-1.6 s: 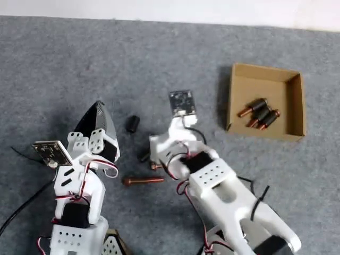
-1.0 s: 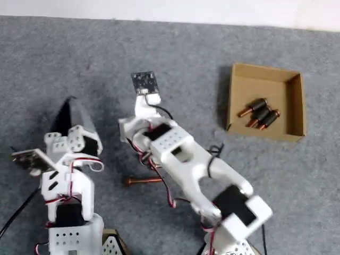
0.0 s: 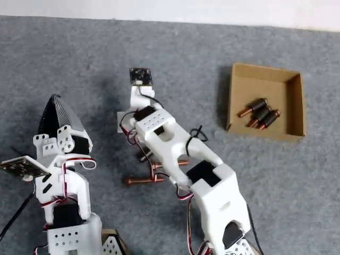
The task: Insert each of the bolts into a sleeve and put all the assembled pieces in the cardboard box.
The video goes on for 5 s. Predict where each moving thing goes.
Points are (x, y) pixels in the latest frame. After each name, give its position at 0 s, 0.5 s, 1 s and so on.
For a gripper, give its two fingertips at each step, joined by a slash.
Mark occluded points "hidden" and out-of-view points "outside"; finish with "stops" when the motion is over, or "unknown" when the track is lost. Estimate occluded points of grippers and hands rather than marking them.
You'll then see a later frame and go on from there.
black cylindrical sleeve: hidden hidden hidden hidden (223, 128) (228, 134) (233, 139) stops
left gripper: (54, 95)/(57, 96) (54, 95)/(58, 95) (55, 95)/(59, 95) (73, 96)/(77, 96) (91, 97)/(95, 98) (115, 112)/(119, 112) (138, 127)/(142, 129) (158, 145)/(161, 155) (155, 155)/(155, 172) (155, 156)/(157, 173) (158, 159)/(160, 171)
right gripper: (132, 124)/(142, 124) (143, 116)/(154, 116) (154, 108)/(165, 108) (186, 117)/(197, 117) (218, 126)/(229, 125) (223, 132)/(234, 132) (227, 137)/(239, 137) stops

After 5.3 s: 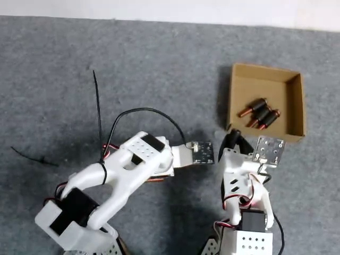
copper bolt: hidden (165, 155) (143, 138) (112, 140) (113, 132) stops
left gripper: (161, 162)/(162, 168) (158, 151)/(158, 158) (136, 133)/(135, 140) (104, 137)/(104, 143) (105, 129)/(105, 136) (99, 125)/(108, 125) (91, 121)/(111, 114) (93, 129)/(113, 116) (99, 137)/(114, 123) (102, 138)/(114, 125) (102, 138)/(112, 126)

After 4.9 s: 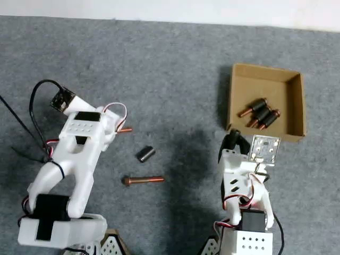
black cylindrical sleeve: (233, 138) (233, 138) (233, 138) (233, 138) (233, 138) (233, 138) (233, 138) (230, 138) (216, 139) (199, 141) (188, 142)
copper bolt: (114, 131) (114, 131) (114, 131) (113, 131) (112, 135) (104, 129) (92, 143) (86, 145) (106, 131) (134, 114) (140, 117)
left gripper: (103, 138)/(113, 126) (102, 137)/(110, 126) (101, 135)/(108, 127) (101, 135)/(106, 128) (102, 135)/(106, 129) (96, 124)/(102, 119) (84, 137)/(91, 132) (80, 142)/(89, 139) (99, 128)/(111, 124) (124, 109)/(137, 105) (130, 111)/(142, 107)
right gripper: (227, 137)/(239, 137) (227, 137)/(239, 137) (227, 137)/(239, 137) (227, 137)/(239, 137) (227, 137)/(239, 137) (227, 137)/(239, 137) (227, 137)/(239, 137) (224, 136)/(235, 136) (210, 138)/(221, 137) (193, 140)/(204, 138) (182, 142)/(193, 138)

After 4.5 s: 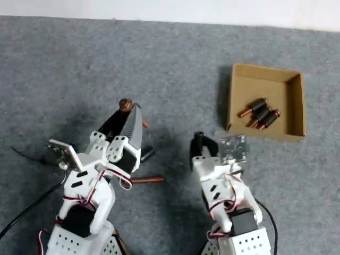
black cylindrical sleeve: (199, 141) (188, 142) (178, 143) (167, 145) (169, 142) (169, 142) (169, 143) (172, 143) (176, 140) (185, 134) (196, 125)
copper bolt: (134, 114) (140, 117) (147, 120) (153, 124) (158, 127) (161, 132) (164, 137) (172, 140) (176, 139) (185, 133) (197, 123)
left gripper: (124, 109)/(137, 105) (130, 111)/(142, 107) (136, 114)/(148, 110) (142, 116)/(154, 113) (146, 122)/(159, 118) (150, 127)/(163, 124) (153, 132)/(166, 130) (161, 134)/(191, 144) (148, 126)/(182, 134) (140, 120)/(163, 124) (136, 116)/(140, 116)
right gripper: (193, 140)/(204, 138) (182, 142)/(193, 138) (172, 144)/(182, 138) (161, 146)/(171, 138) (163, 143)/(173, 135) (163, 143)/(173, 135) (163, 143)/(172, 135) (167, 140)/(177, 132) (170, 140)/(180, 130) (179, 134)/(189, 126) (190, 123)/(203, 119)

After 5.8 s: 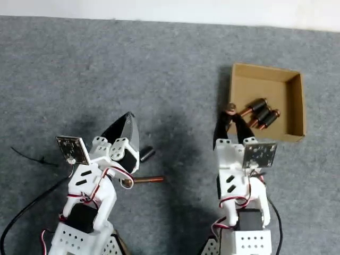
black cylindrical sleeve: (228, 117) (240, 99) (256, 99) (257, 98) hidden (256, 100) stops
copper bolt: (229, 116) (241, 98) (251, 101) stops
left gripper: (128, 113)/(131, 113) (128, 113)/(131, 113) (128, 113)/(131, 113) (124, 112)/(128, 112) (111, 109)/(115, 110) (102, 107)/(106, 108) (102, 107)/(106, 108) (102, 107)/(106, 108) (90, 107)/(93, 107) (79, 107)/(83, 107) (75, 107)/(78, 107)
right gripper: (222, 113)/(235, 114) (233, 97)/(246, 99) (252, 97)/(259, 103) (245, 98)/(260, 106) (217, 114)/(237, 117) (181, 131)/(207, 127) (180, 135)/(204, 129) (179, 138)/(202, 129) (165, 148)/(186, 127) (152, 159)/(164, 135) (146, 161)/(151, 143)

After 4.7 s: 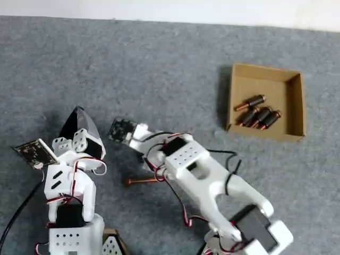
black cylindrical sleeve: (146, 154) hidden hidden (145, 152) (167, 151) (190, 149) (189, 149) (187, 149) (185, 148) hidden hidden
right gripper: (148, 162)/(155, 142) (145, 161)/(149, 144) (143, 159)/(147, 146) (148, 157)/(150, 147) (170, 156)/(174, 146) (192, 154)/(197, 145) (192, 154)/(198, 144) (189, 155)/(195, 142) (186, 156)/(191, 140) (186, 155)/(186, 142) (186, 150)/(188, 139)

